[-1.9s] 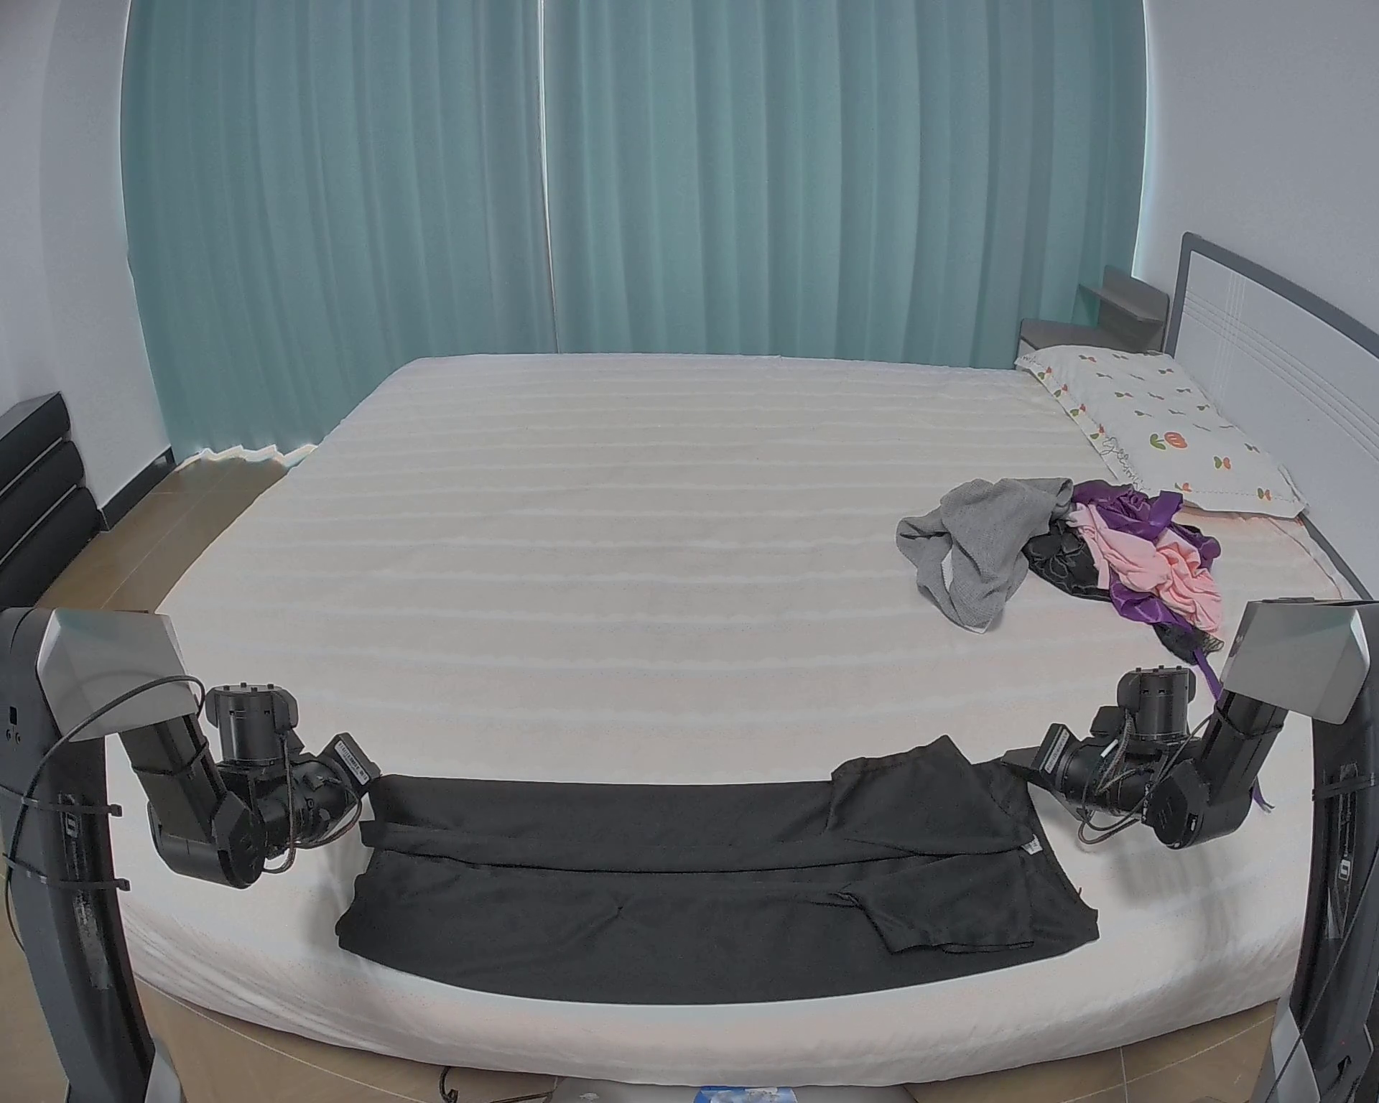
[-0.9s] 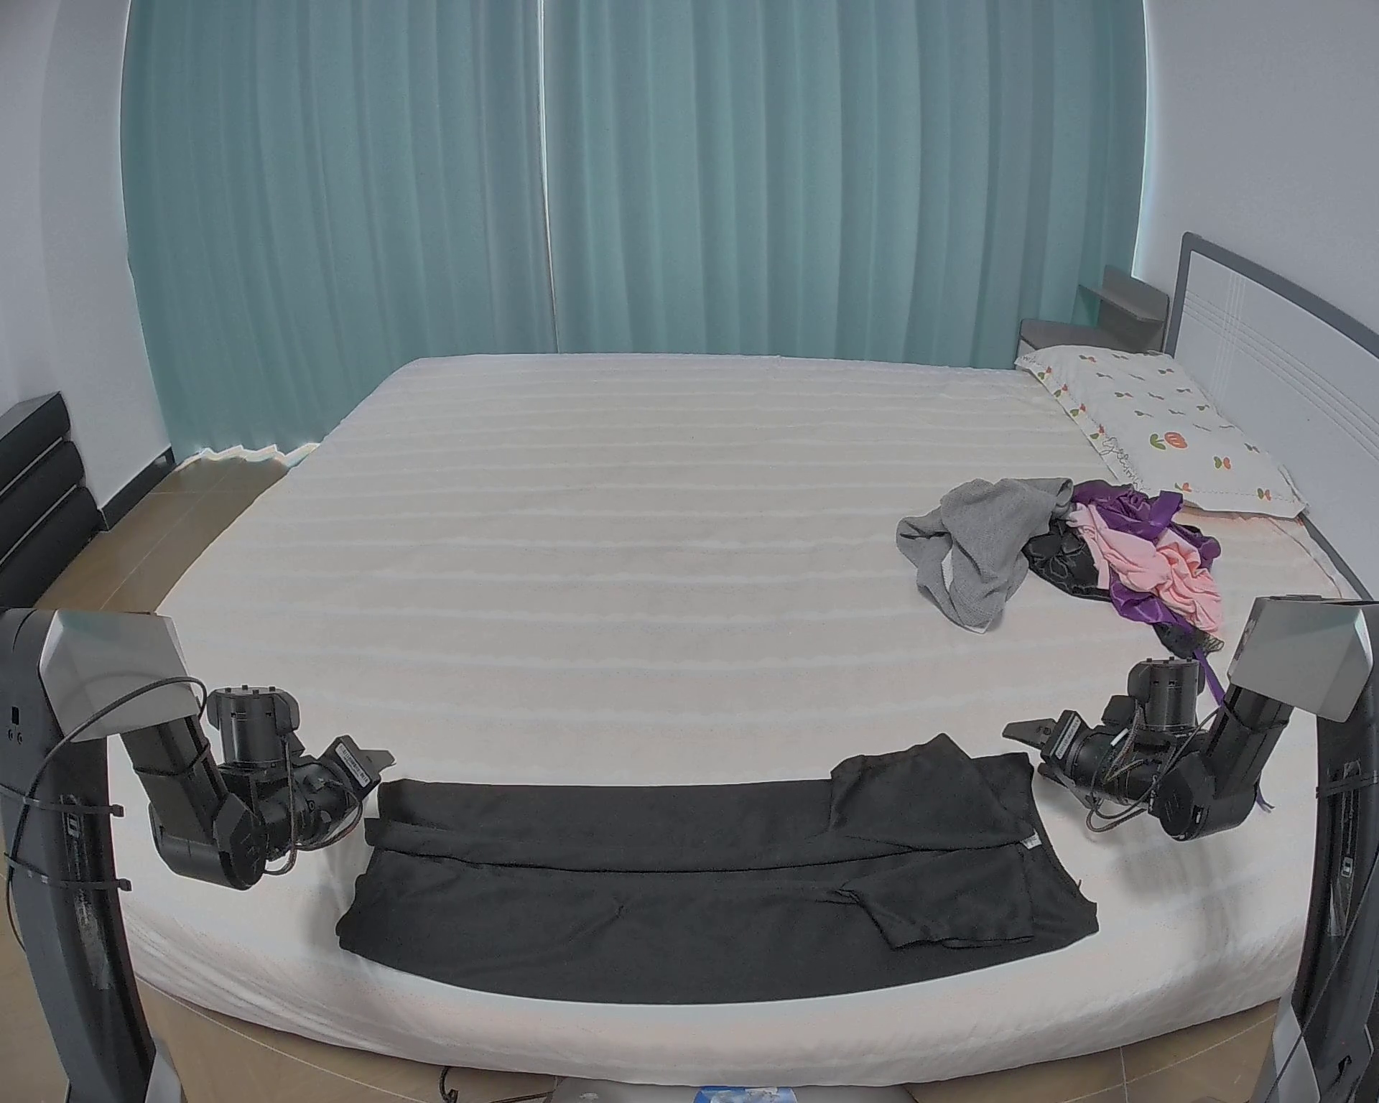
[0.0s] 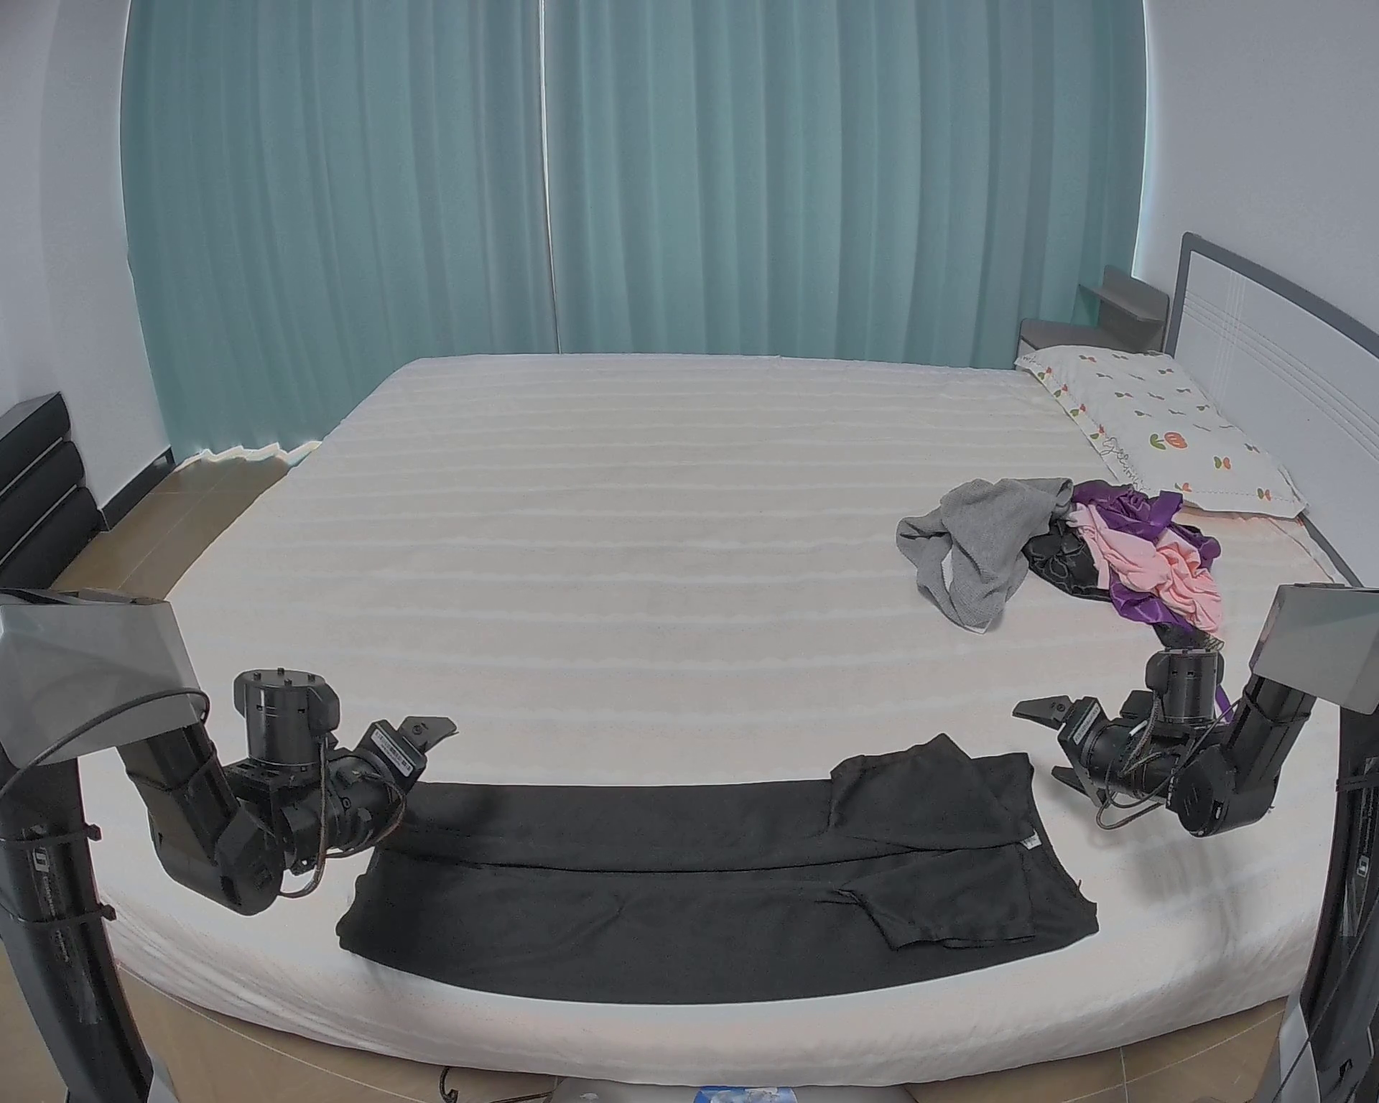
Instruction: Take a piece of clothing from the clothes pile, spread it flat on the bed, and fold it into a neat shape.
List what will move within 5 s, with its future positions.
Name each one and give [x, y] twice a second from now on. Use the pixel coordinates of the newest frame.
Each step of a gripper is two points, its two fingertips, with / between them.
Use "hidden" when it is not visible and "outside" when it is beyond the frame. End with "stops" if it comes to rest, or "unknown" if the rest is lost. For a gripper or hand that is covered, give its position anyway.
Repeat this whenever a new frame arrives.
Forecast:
robot's left gripper: [396, 798]/[447, 729] [424, 853]/[488, 794] [395, 872]/[467, 820] [363, 857]/[431, 803] [347, 847]/[415, 793] [342, 847]/[411, 795] [352, 849]/[421, 800] [380, 827]/[384, 824] [366, 710]/[368, 706] [351, 760]/[354, 757] [354, 819]/[358, 817]
robot's right gripper: [1018, 715]/[1056, 774] [1016, 721]/[1054, 780] [1019, 721]/[1057, 780] [997, 765]/[1047, 823] [976, 791]/[1032, 846] [990, 811]/[1012, 830] [998, 817]/[1002, 820] [1001, 810]/[1004, 814] [1019, 688]/[1021, 693] [1021, 767]/[1025, 770] [1019, 808]/[1023, 811]

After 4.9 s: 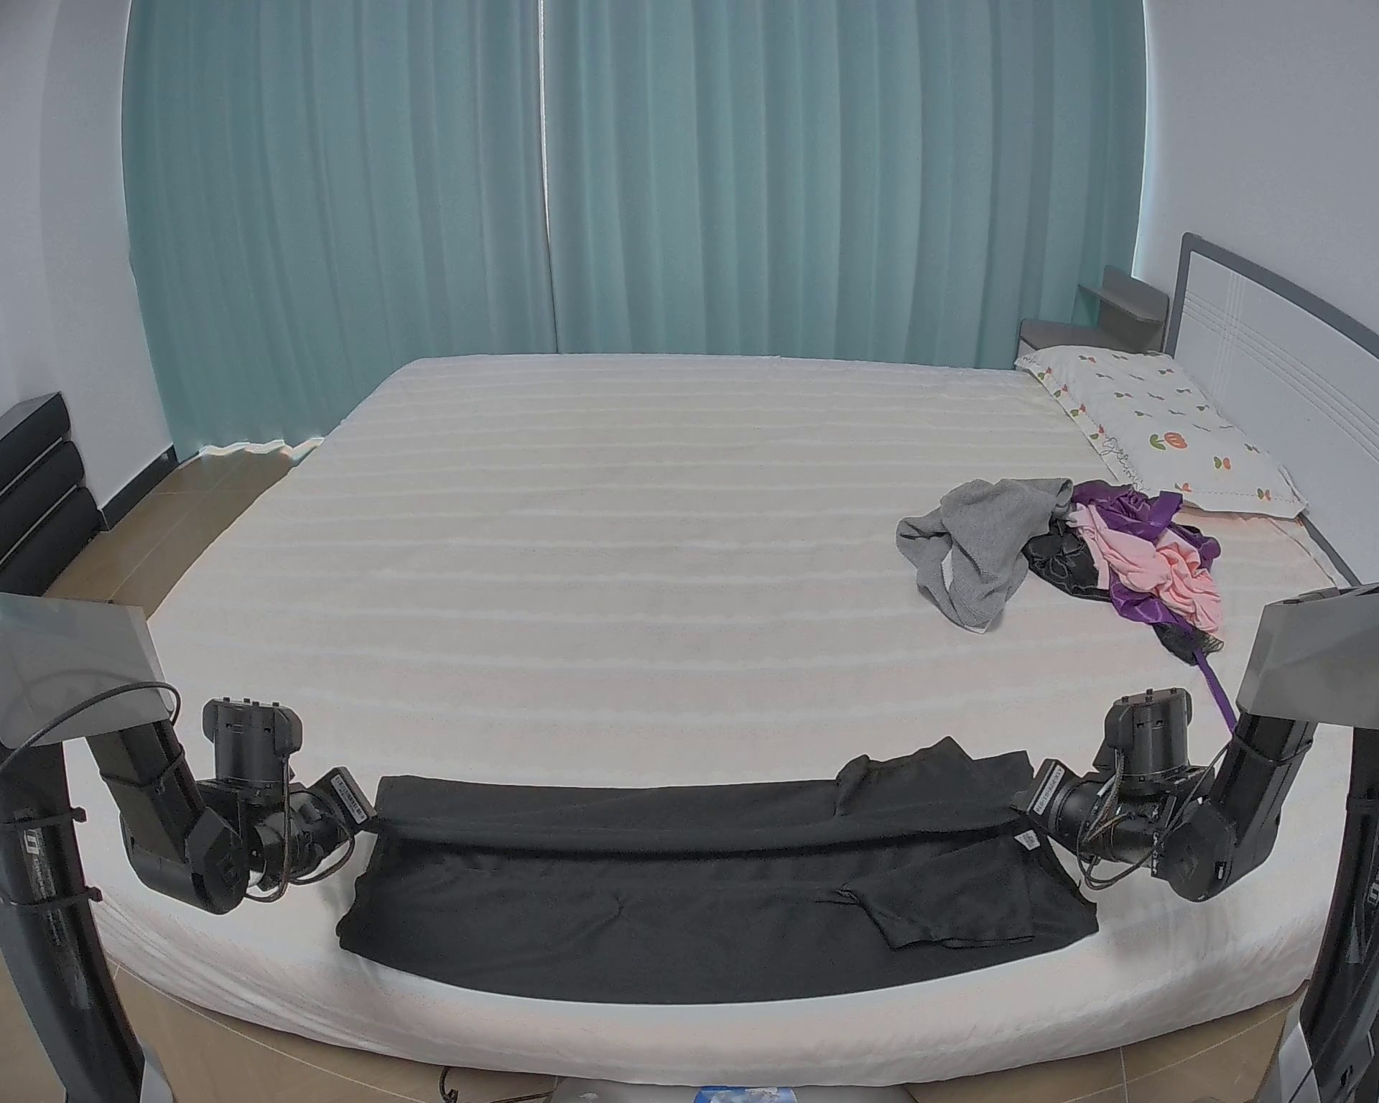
robot's left gripper: [353, 813]/[357, 810] [355, 836]/[359, 833] [352, 838]/[356, 836] [354, 857]/[359, 855] [323, 873]/[398, 837] [306, 839]/[376, 796] [354, 797]/[414, 742] [389, 791]/[412, 771] [386, 783]/[390, 780] [385, 784]/[388, 781] [369, 802]/[405, 766]
robot's right gripper: [1019, 803]/[1023, 806] [1020, 819]/[1024, 821] [1022, 817]/[1026, 820] [1020, 841]/[1024, 843] [990, 832]/[1046, 858] [1020, 765]/[1083, 806] [1009, 742]/[1061, 791] [1006, 741]/[1051, 789] [993, 745]/[1036, 787] [1021, 763]/[1024, 766] [1007, 736]/[1044, 774]

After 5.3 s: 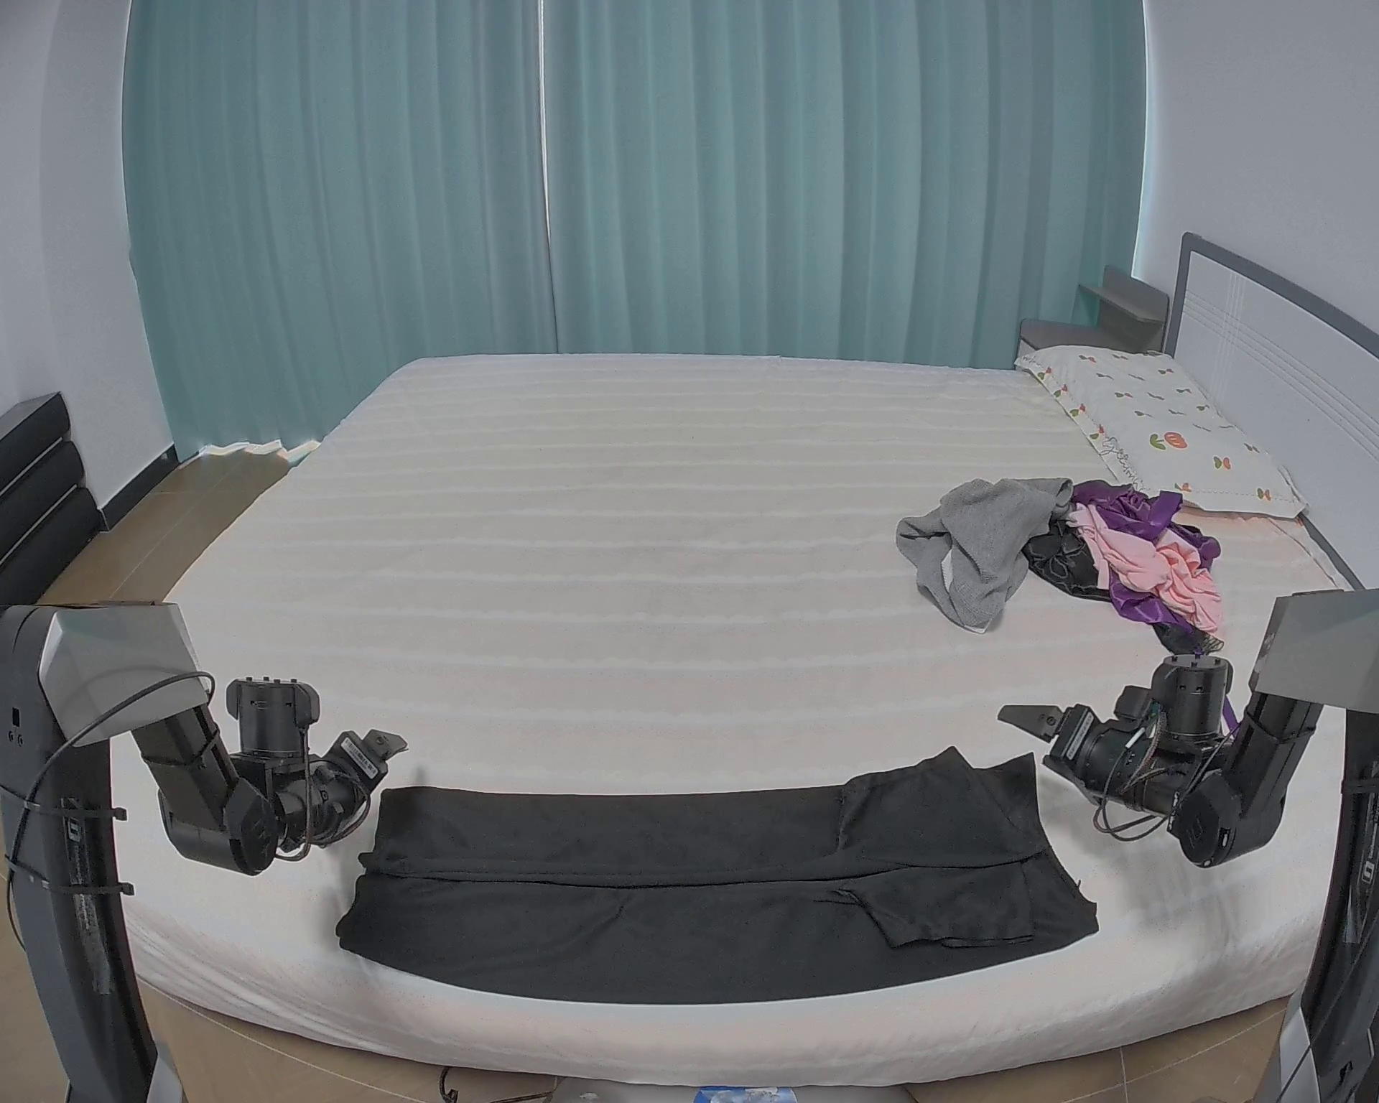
black garment: [728, 885] [728, 885] [727, 886] [726, 888] [725, 888] [724, 888] [724, 888] [723, 878] [722, 853] [721, 832] [722, 814]
robot's left gripper: [350, 809]/[400, 747] [345, 807]/[386, 737] [344, 805]/[386, 735] [344, 804]/[386, 735] [344, 805]/[386, 735] [344, 805]/[386, 736] [345, 806]/[386, 736] [351, 816]/[395, 747] [357, 823]/[404, 757] [357, 822]/[405, 757] [374, 796]/[432, 744]
robot's right gripper: [1001, 718]/[1044, 763] [946, 780]/[1000, 803] [979, 803]/[983, 804] [1000, 798]/[1003, 799] [1012, 806]/[1015, 807] [1016, 822]/[1019, 823] [992, 810]/[1044, 833] [1031, 736]/[1070, 784] [1020, 743]/[1059, 791] [992, 756]/[1034, 805] [980, 767]/[1022, 815]

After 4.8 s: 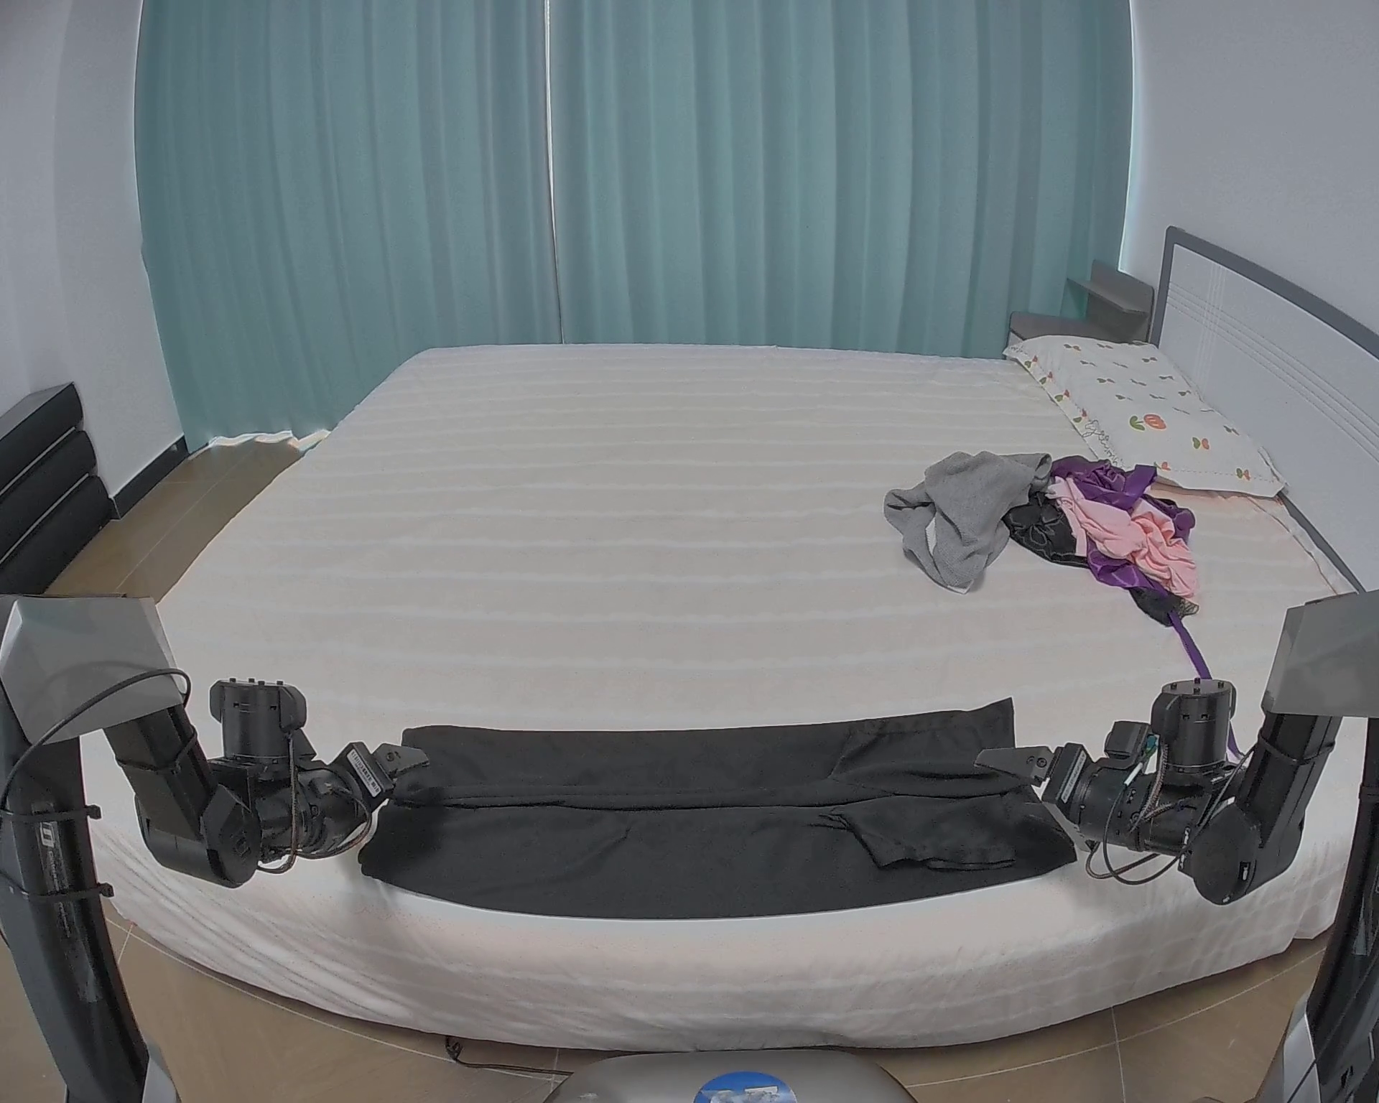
black garment: [722, 814] [722, 814] [722, 814] [722, 814] [722, 814] [722, 809] [722, 801] [722, 792] [711, 788] [670, 788] [618, 788]
robot's left gripper: [365, 815]/[422, 761] [383, 798]/[450, 758] [393, 799]/[462, 763] [397, 808]/[457, 786] [419, 795]/[426, 792] [417, 786]/[423, 782] [417, 777]/[423, 773] [423, 753]/[429, 748] [438, 729]/[444, 724] [481, 713]/[489, 709] [560, 700]/[568, 696]
robot's right gripper: [982, 762]/[1025, 811] [977, 773]/[1020, 821] [977, 771]/[1020, 819] [976, 772]/[1019, 819] [988, 759]/[1030, 808] [1031, 725]/[1067, 779] [1040, 721]/[1074, 777] [1039, 725]/[1072, 780] [1037, 728]/[1069, 785] [1032, 733]/[1064, 790] [1030, 737]/[1064, 793]

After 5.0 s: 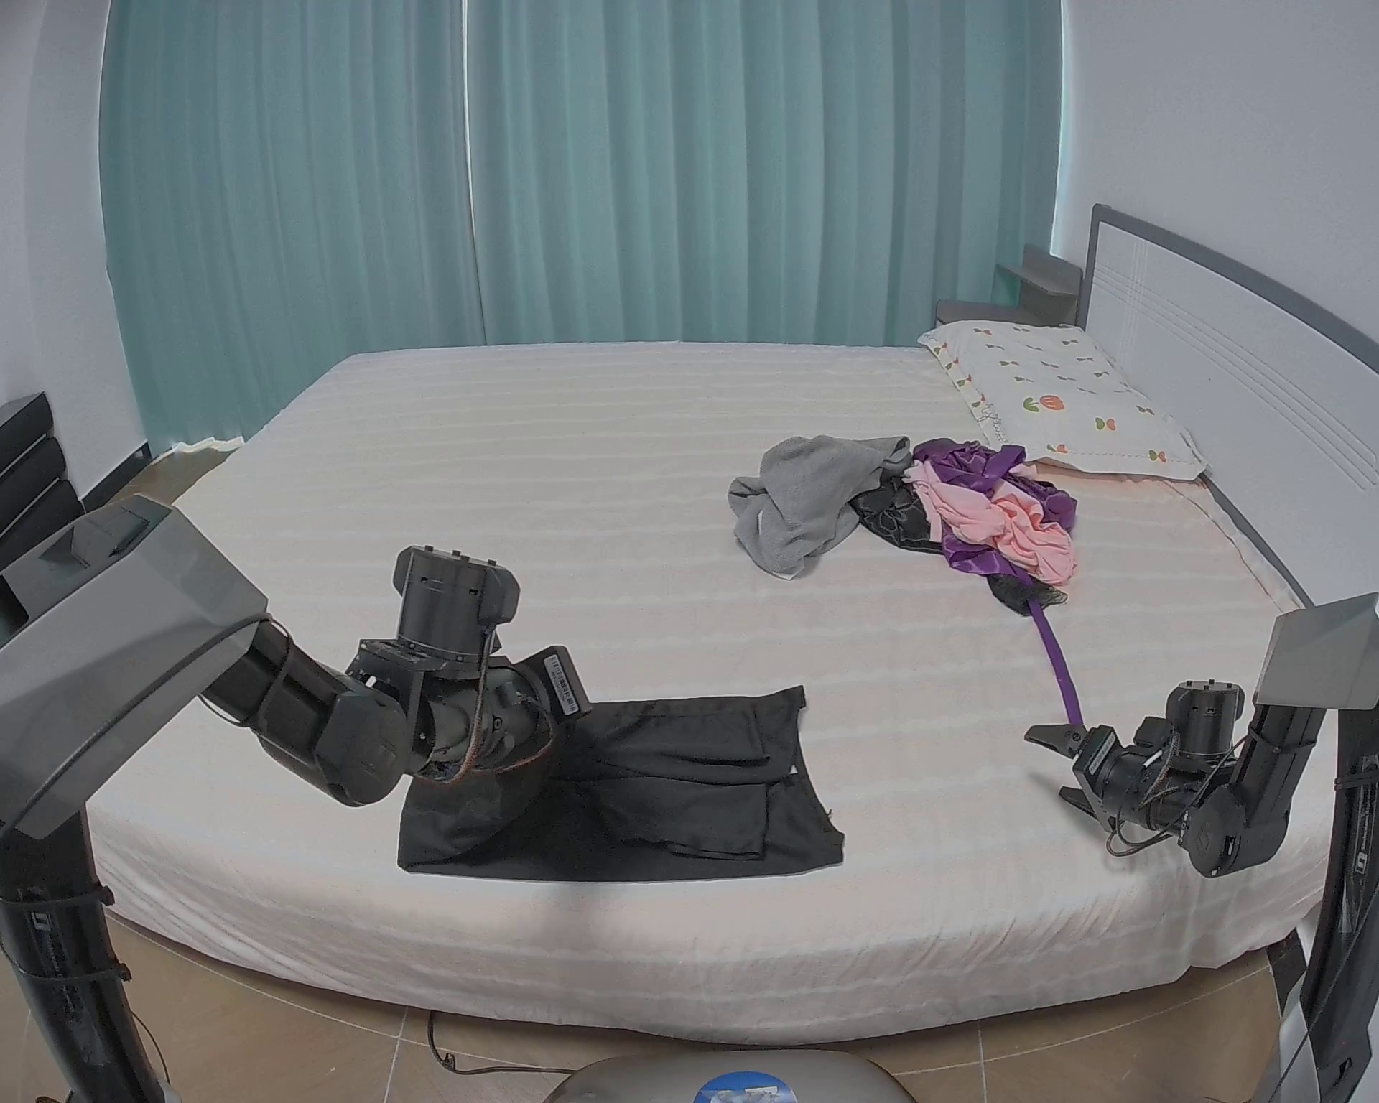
black garment: [618, 788] [586, 797] [569, 801] [571, 801] [572, 801] [601, 802] [681, 806] [769, 808] stops
robot's left gripper: [560, 700]/[568, 696] [616, 705]/[624, 701] [630, 734]/[694, 708] [582, 734]/[676, 689] [516, 778]/[597, 714] [482, 797]/[542, 719] [468, 801]/[524, 721] stops
robot's right gripper: [1030, 737]/[1064, 793] [1031, 736]/[1064, 792] [1030, 738]/[1064, 793] [1030, 739]/[1064, 794] [1030, 739]/[1064, 794] [1015, 738]/[1055, 791] [928, 758]/[992, 797] [868, 803]/[953, 821] [920, 849]/[1009, 850] [969, 834]/[1056, 836] [885, 758]/[957, 797]

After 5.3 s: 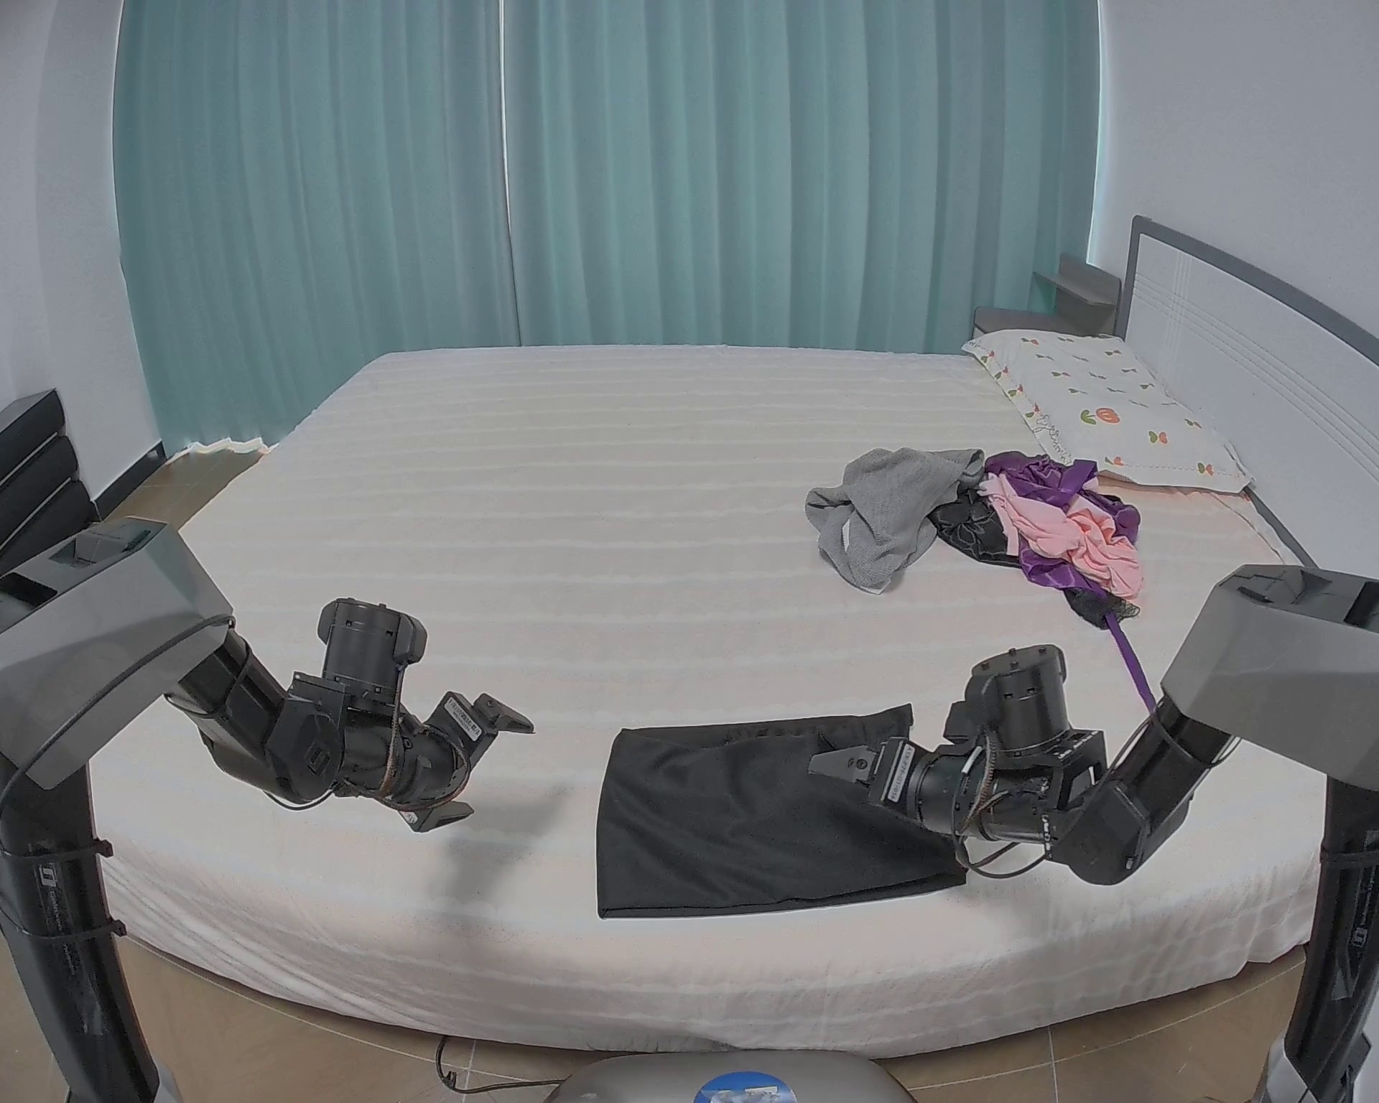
black garment: [773, 816] [773, 816] [774, 816] [773, 814] [748, 821] stops
robot's left gripper: [469, 808]/[527, 730] [470, 810]/[528, 732] [470, 810]/[528, 732] [475, 805]/[532, 727] [487, 807]/[546, 729] [486, 810]/[545, 733] [486, 809]/[545, 732] [486, 808]/[545, 731] [487, 808]/[545, 730] [490, 800]/[549, 723] [532, 771]/[603, 709]
robot's right gripper: [819, 767]/[894, 803] [795, 746]/[869, 783] [881, 660]/[941, 707] [905, 676]/[959, 726] [868, 695]/[930, 735] [812, 699]/[883, 724] [805, 708]/[877, 726] [811, 718]/[884, 729] [851, 725]/[857, 725] [891, 708]/[895, 709] [898, 709]/[903, 710]

